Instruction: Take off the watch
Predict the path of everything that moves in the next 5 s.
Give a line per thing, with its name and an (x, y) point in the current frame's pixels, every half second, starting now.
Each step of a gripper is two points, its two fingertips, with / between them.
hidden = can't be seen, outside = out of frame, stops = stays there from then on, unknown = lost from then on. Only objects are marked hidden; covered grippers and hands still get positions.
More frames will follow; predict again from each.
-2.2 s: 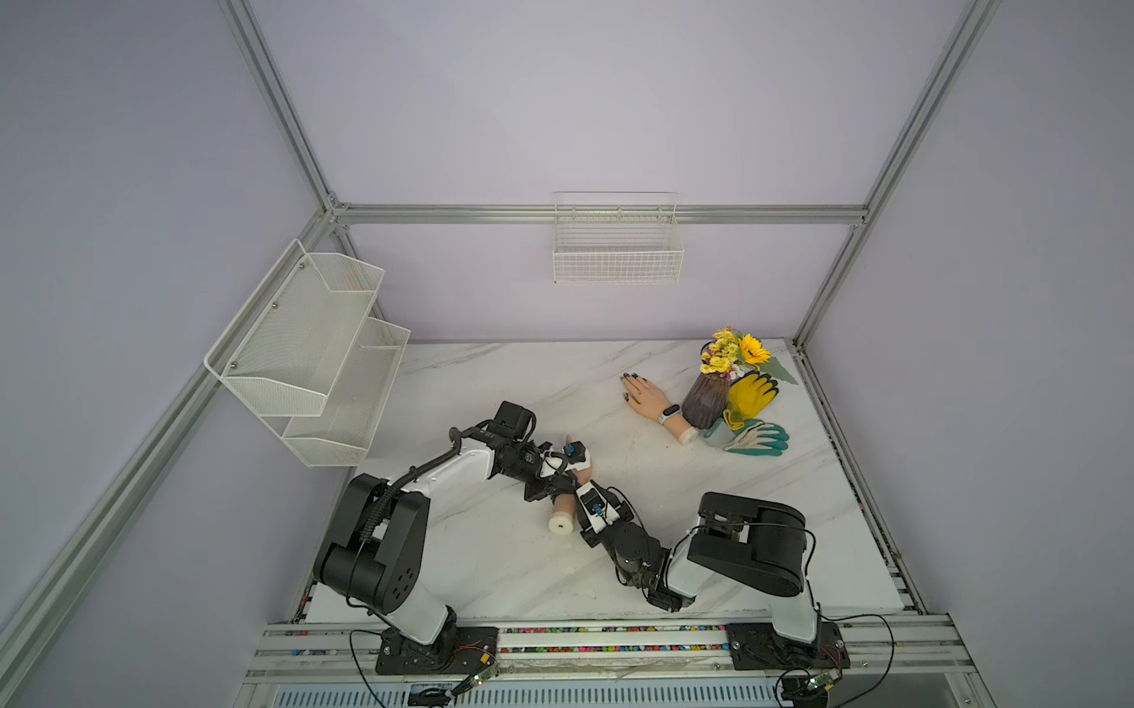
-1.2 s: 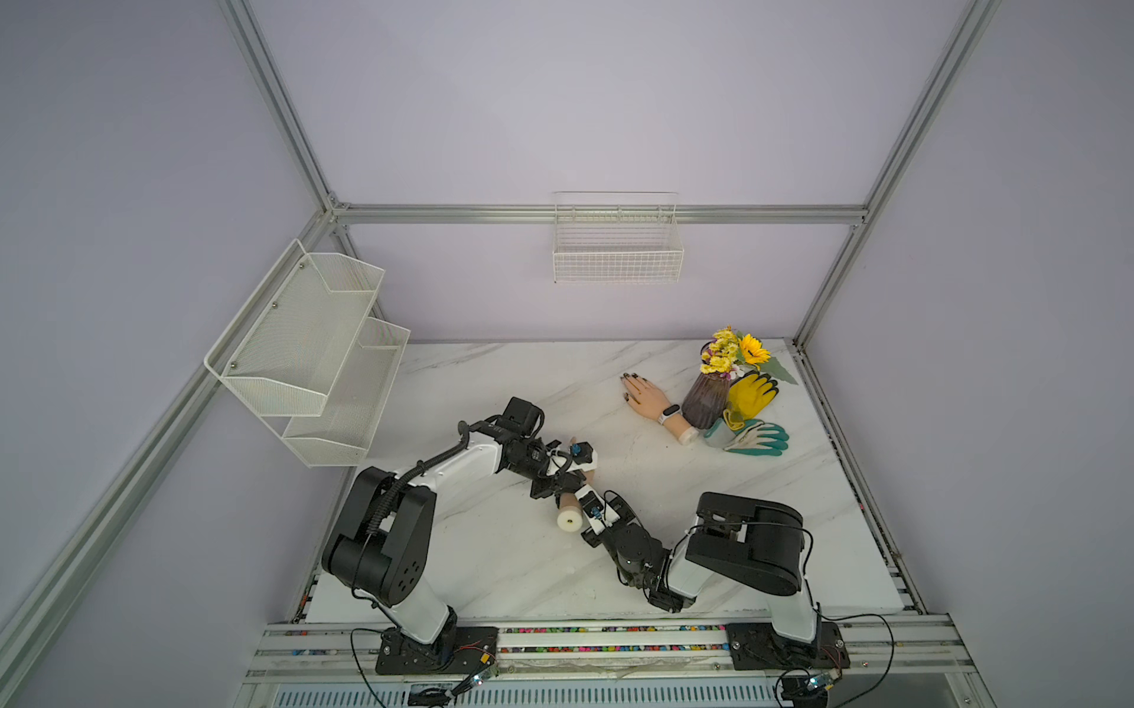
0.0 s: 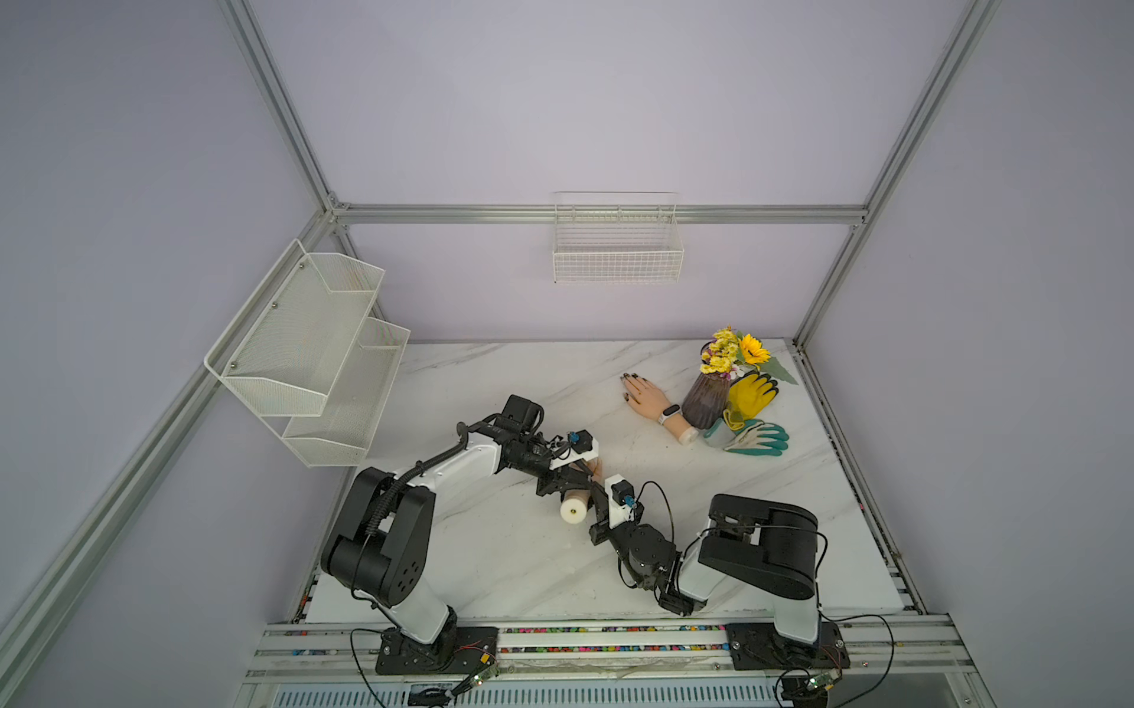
black watch: (578, 489) (576, 490) (577, 494) (579, 499) (578, 501) (583, 501) (603, 493) (604, 489) (609, 490) (588, 473) (556, 434)
mannequin hand with curled fingers: (581, 478) (579, 480) (580, 482) (581, 484) (581, 487) (585, 486) (601, 475) (604, 473) (602, 474) (597, 479) (592, 483)
robot's left gripper: (591, 475)/(591, 484) (589, 474)/(589, 483) (585, 471)/(585, 480) (584, 473)/(584, 482) (580, 475)/(581, 484) (568, 468)/(569, 477) (562, 465)/(564, 479) (565, 424)/(575, 468) (547, 389)/(580, 419) (508, 370)/(552, 376) (500, 377)/(545, 378)
robot's right gripper: (595, 486)/(597, 485) (596, 487)/(597, 486) (600, 486)/(602, 486) (600, 487)/(602, 487) (600, 489)/(602, 489) (615, 490)/(617, 490) (625, 487)/(627, 487) (622, 477)/(624, 477) (624, 464)/(626, 465) (618, 458)/(620, 458) (577, 400)/(580, 400)

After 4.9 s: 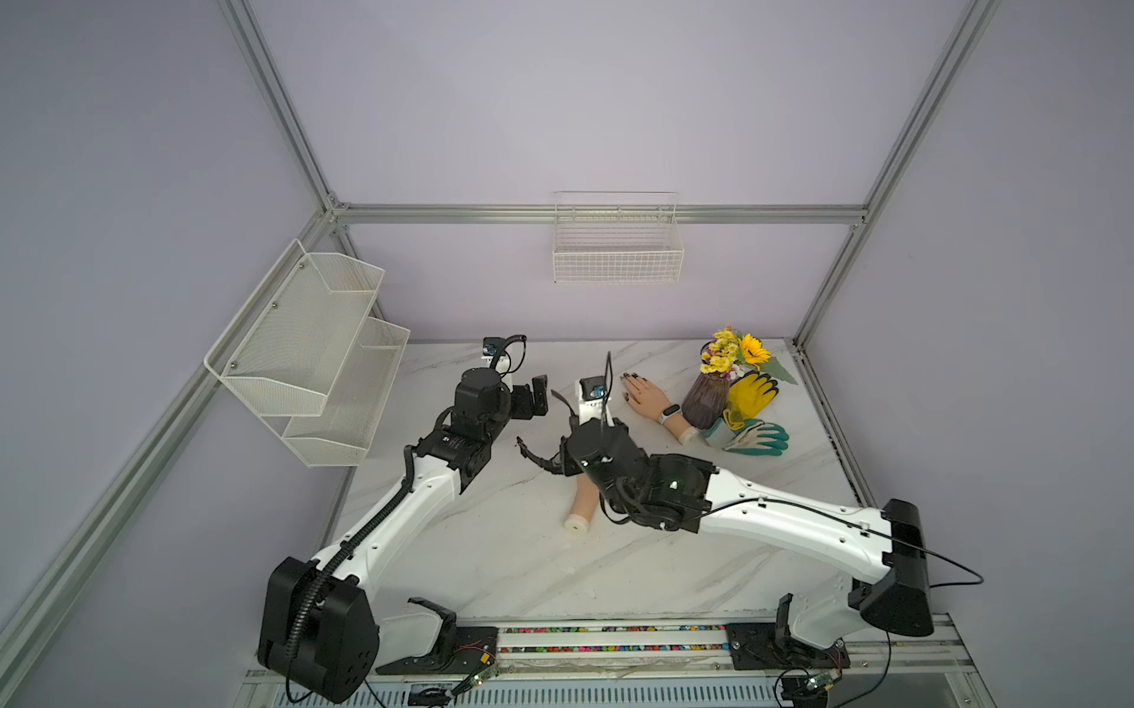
black watch: (553, 442) (579, 379) (545, 378) (518, 401) stops
robot's left gripper: (500, 376)/(546, 377) (479, 374)/(528, 372) (461, 376)/(512, 372) (465, 377)/(515, 374) (474, 373)/(524, 374) (500, 367)/(546, 379) (519, 370)/(561, 388) stops
robot's right gripper: (572, 419)/(574, 419) (616, 336)/(618, 336) (553, 365)/(554, 366) (530, 394)/(531, 397) (535, 355)/(547, 366) (628, 410)/(656, 411) (675, 420)/(708, 433) (680, 419)/(706, 436) (673, 408)/(698, 424) (656, 427)/(679, 437) (652, 404)/(679, 415)

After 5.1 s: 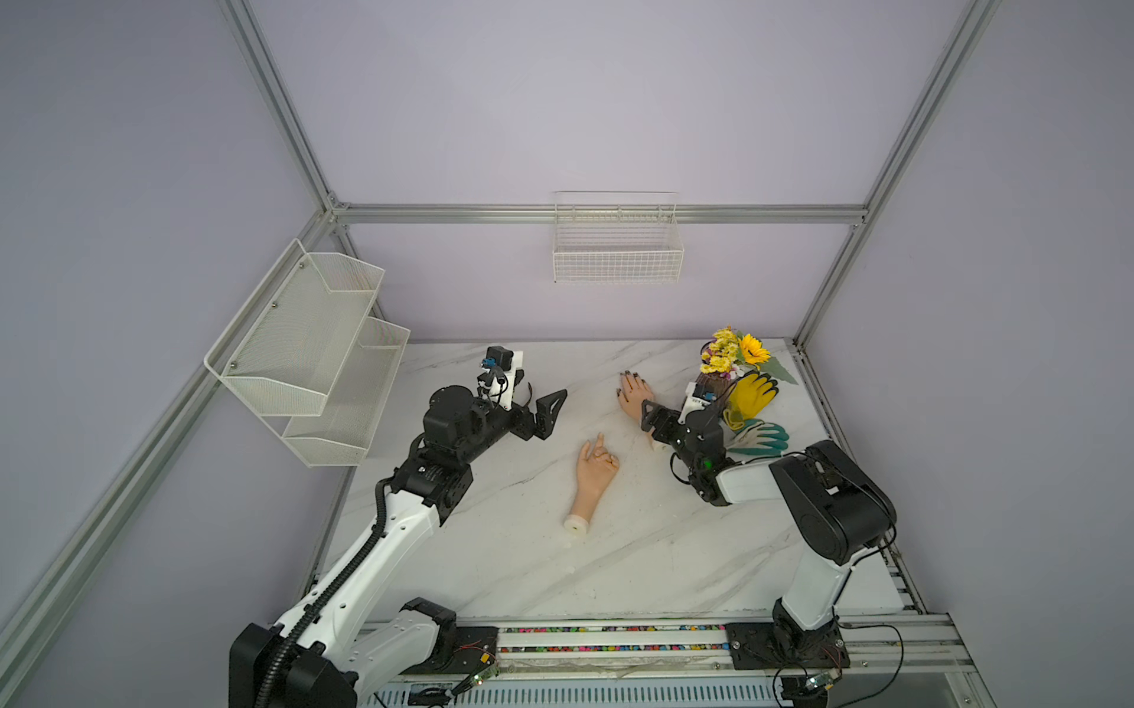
white-strap smartwatch: (650, 416) (650, 419) (660, 423) (663, 432) (641, 462) (618, 489) (577, 532) (552, 540) (547, 550) (549, 545) (551, 538)
mannequin hand with black nails: (641, 409) (645, 410) (655, 412) (651, 413) (624, 451) (600, 479) (558, 521) (534, 535) (526, 545) (533, 536) (540, 526)
robot's left gripper: (525, 372)/(565, 393) (536, 379)/(573, 401) (527, 374)/(566, 392) (544, 404)/(575, 396) (595, 429)/(609, 415) (587, 458)/(593, 450) (539, 515)/(544, 505) (510, 532)/(516, 522) (490, 516)/(525, 478) (478, 531)/(520, 502) (506, 573)/(532, 540)
robot's right gripper: (644, 403)/(672, 413) (639, 423)/(658, 428) (648, 438)/(665, 442) (654, 443)/(666, 441) (635, 480)/(641, 474) (621, 489)/(636, 477) (570, 518)/(597, 496) (546, 561)/(562, 541) (542, 572)/(553, 564) (536, 550)/(562, 546) (550, 512)/(586, 501)

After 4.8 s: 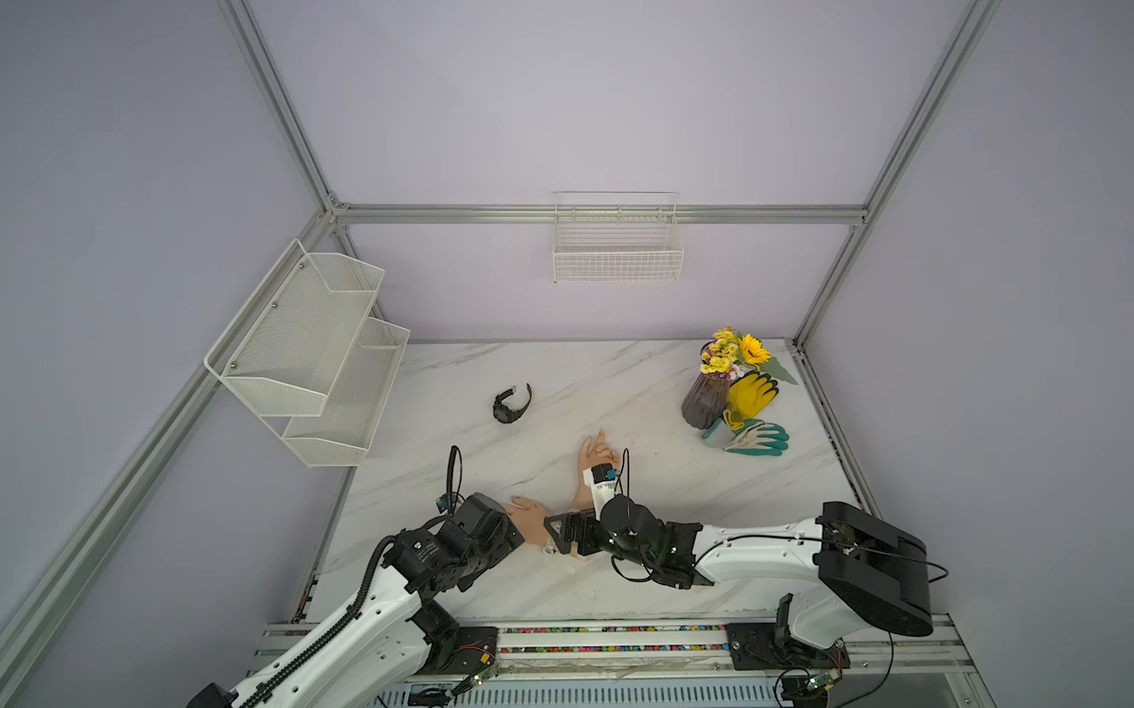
robot's left gripper: (480, 563)/(517, 532) (523, 555)/(540, 523) (529, 535)/(533, 526) (534, 529)/(538, 523) (535, 528)/(538, 523) (533, 530)/(536, 525) (532, 530)/(535, 526) (532, 528)/(535, 524) (526, 526)/(529, 522) (523, 523)/(526, 520) (515, 519)/(520, 516)
robot's right gripper: (546, 521)/(580, 514) (551, 515)/(586, 500) (550, 531)/(583, 516) (550, 526)/(567, 524) (551, 523)/(567, 525) (551, 529)/(560, 531) (550, 531)/(558, 534) (553, 536)/(556, 538) (546, 537)/(547, 538) (544, 536)/(545, 536) (536, 525)/(537, 526)

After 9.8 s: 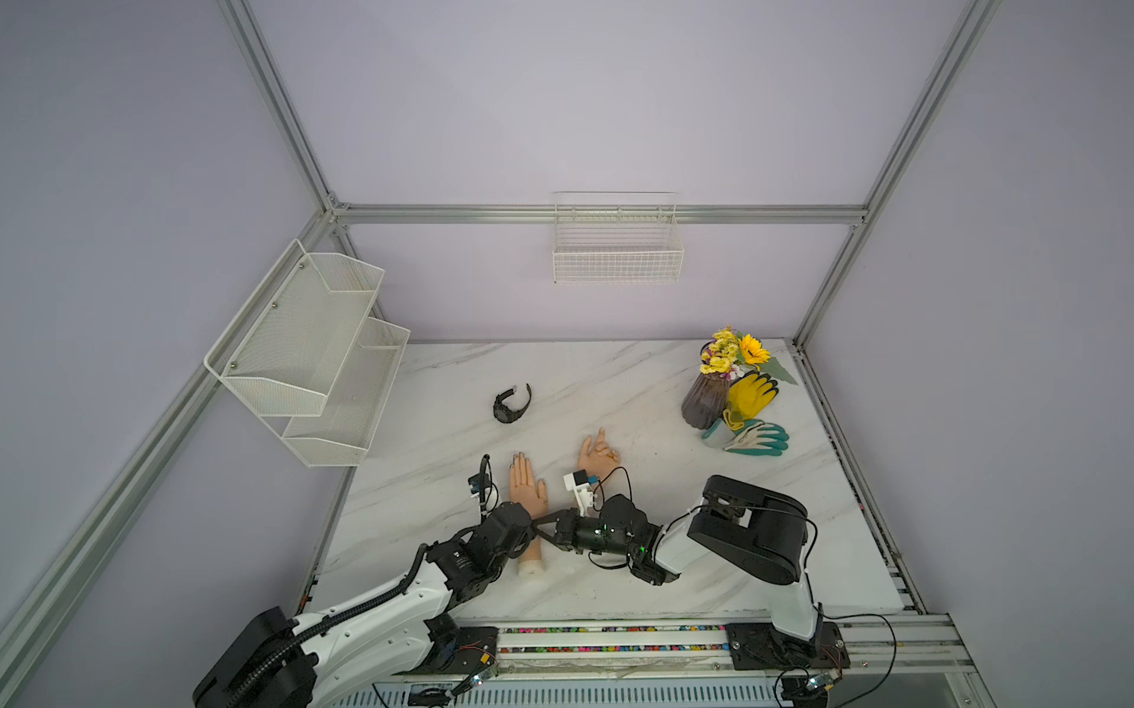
white-strap smartwatch: (530, 535) (537, 542) (538, 541) (537, 538) (537, 540) (540, 541) (555, 536) hidden hidden (582, 415) (554, 378)
mannequin hand with black nails: (528, 512) (533, 517) (533, 519) (532, 519) (531, 519) (531, 519) (537, 517) (546, 508) (559, 487) stops
robot's left gripper: (517, 511)/(522, 509) (521, 516)/(526, 514) (510, 523)/(533, 514) (496, 500)/(532, 490) (487, 510)/(525, 500) (486, 516)/(525, 506) (487, 517)/(531, 504) (487, 527)/(531, 512) (489, 534)/(531, 519) (490, 535)/(532, 520) (465, 496)/(513, 486)
robot's right gripper: (528, 527)/(529, 527) (528, 508)/(528, 509) (556, 478)/(571, 477) (533, 518)/(552, 501) (524, 543)/(545, 514) (530, 538)/(553, 518) (562, 510)/(564, 509) (580, 487)/(582, 487) (603, 451)/(605, 451) (619, 413)/(622, 413) (575, 347)/(577, 347)

